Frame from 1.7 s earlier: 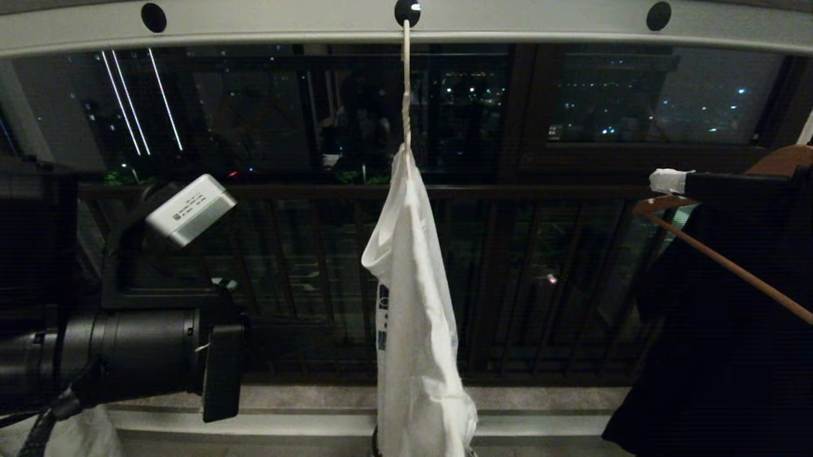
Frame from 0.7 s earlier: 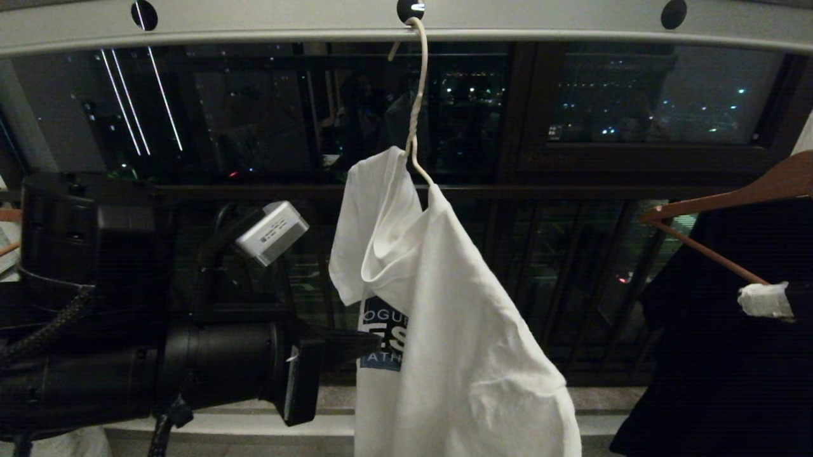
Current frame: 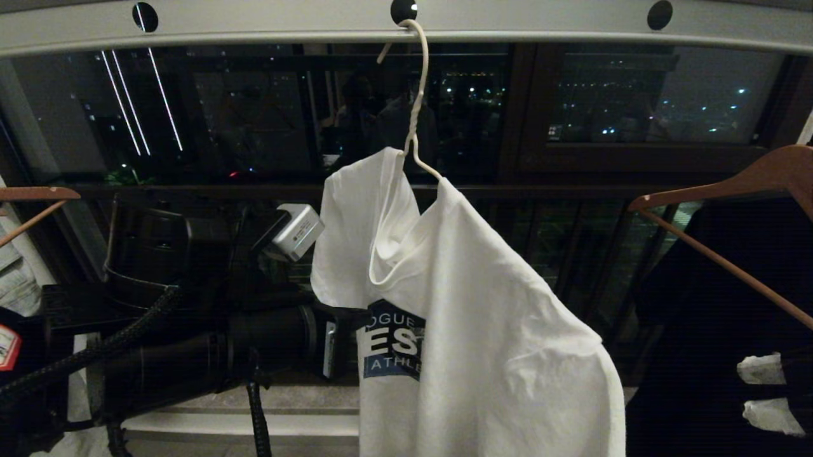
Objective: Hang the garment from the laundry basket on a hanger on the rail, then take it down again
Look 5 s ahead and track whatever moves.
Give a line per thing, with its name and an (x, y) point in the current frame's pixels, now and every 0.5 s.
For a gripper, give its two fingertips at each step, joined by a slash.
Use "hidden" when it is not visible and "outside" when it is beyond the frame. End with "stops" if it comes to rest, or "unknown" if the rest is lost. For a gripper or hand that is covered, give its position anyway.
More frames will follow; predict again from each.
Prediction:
white printed T-shirt: (460, 330) (461, 327) (463, 325) (466, 324) (470, 326) (475, 332) (476, 334) (471, 335) (467, 339) (470, 343) (472, 345)
robot's right gripper: (742, 404)/(738, 368) (689, 444)/(679, 360) (583, 401)/(604, 327) (572, 376)/(585, 349) (602, 352)/(602, 351) (615, 379)/(616, 377) (622, 388)/(624, 383) (630, 398)/(652, 350) (689, 353)/(714, 287) (705, 301)/(706, 299) (673, 291)/(678, 276)

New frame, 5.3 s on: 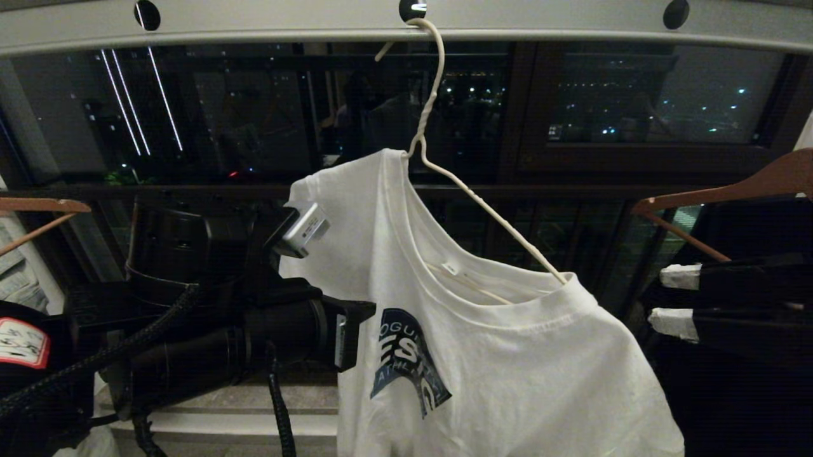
robot's left gripper: (372, 303)/(375, 303) (373, 304)/(375, 305) (373, 305)/(375, 305) (373, 304)/(375, 304) (372, 301)/(374, 302) (370, 298)/(372, 298) (345, 276)/(348, 277) (260, 271)/(262, 272) (209, 267)/(210, 267) (219, 275)/(223, 287) (244, 259)/(249, 277)
robot's right gripper: (651, 310)/(662, 273) (611, 298)/(631, 241) (533, 235)/(568, 185) (453, 193)/(501, 151) (423, 195)/(466, 161) (441, 179)/(443, 177) (442, 176)/(445, 175) (443, 175)/(445, 174) (447, 184)/(449, 183) stops

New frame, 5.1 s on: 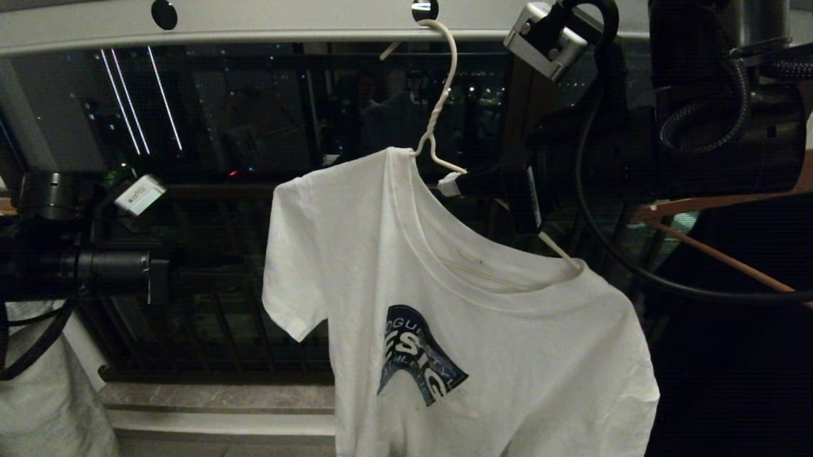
white printed T-shirt: (462, 339) (462, 339) (460, 339) (460, 339) (447, 335) (450, 334) (460, 334) (468, 334) (480, 335) (489, 336) (476, 336)
robot's left gripper: (247, 256)/(252, 274) (276, 248)/(287, 272) (289, 255)/(294, 265) (288, 257)/(288, 258) (263, 269)/(264, 269) (250, 273)/(251, 273) (246, 269)/(253, 272) (216, 284)/(227, 289) (210, 283)/(211, 284) (217, 282)/(218, 283) (224, 305)/(224, 306)
robot's right gripper: (445, 183)/(447, 181) (445, 183)/(447, 182) (448, 188)/(450, 186) (450, 187)/(452, 186) (454, 190)/(456, 188) (457, 187)/(459, 185) (457, 186)/(459, 184) (462, 192)/(464, 190) (457, 199)/(476, 179) (515, 170)/(547, 130) (713, 148)/(707, 122)

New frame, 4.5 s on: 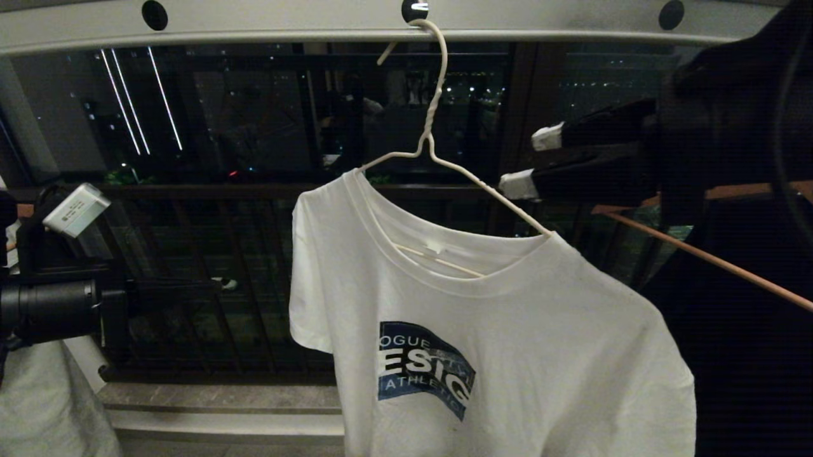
white printed T-shirt: (490, 336) (477, 336) (463, 336) (461, 338) (467, 341) (468, 343) (447, 341) (426, 340) (432, 341) (444, 343) (462, 347)
cream wire hanger: (457, 198) (445, 199) (432, 200) (433, 202) (445, 205) (450, 207) (431, 206) (412, 206) (417, 207) (429, 208) (448, 209)
robot's left gripper: (217, 282)/(218, 283) (224, 303)/(225, 304) (193, 350)/(193, 352) outside outside outside outside outside outside stops
robot's right gripper: (507, 176)/(538, 137) (697, 148)/(693, 121) outside outside outside outside outside outside stops

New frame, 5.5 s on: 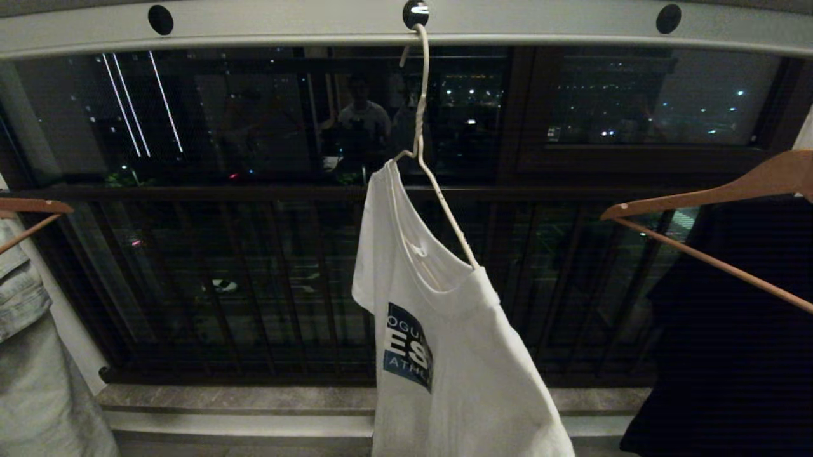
white printed T-shirt: (448, 344) (437, 341) (436, 340) (446, 340) (465, 342) (473, 343) (466, 339) (458, 336) (456, 336) (465, 339) (465, 340)
robot's right gripper: outside outside outside outside outside (766, 185)/(767, 184) (568, 138)/(569, 138) (451, 156)/(491, 150) (365, 150)/(445, 141) (383, 150)/(459, 143) (382, 156)/(458, 145)

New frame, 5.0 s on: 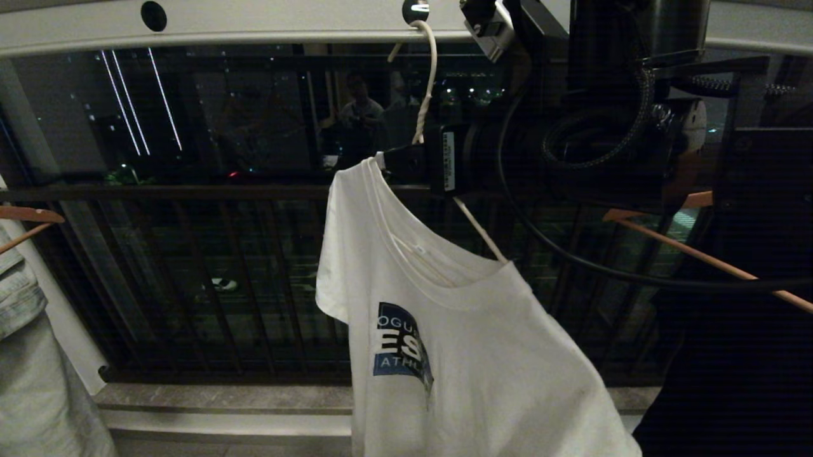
white printed T-shirt: (465, 340) (453, 334) (464, 329) (478, 325) (477, 319) (483, 317) (493, 317) (498, 326) (493, 351) (488, 372) (483, 376)
cream wire hanger: (441, 203) (441, 202) (450, 193) (459, 183) (460, 174) (469, 173) (481, 174) (492, 193) (501, 247) (506, 292) (493, 305)
robot's right gripper: (382, 156)/(458, 145) (400, 160)/(438, 152) (421, 145)/(425, 144) (419, 140)/(423, 139) (415, 131)/(419, 130) (423, 117)/(427, 116) (425, 112)/(429, 111) (447, 133)/(451, 131) (460, 211)/(463, 209) (474, 243)/(477, 241) (458, 261)/(461, 259)

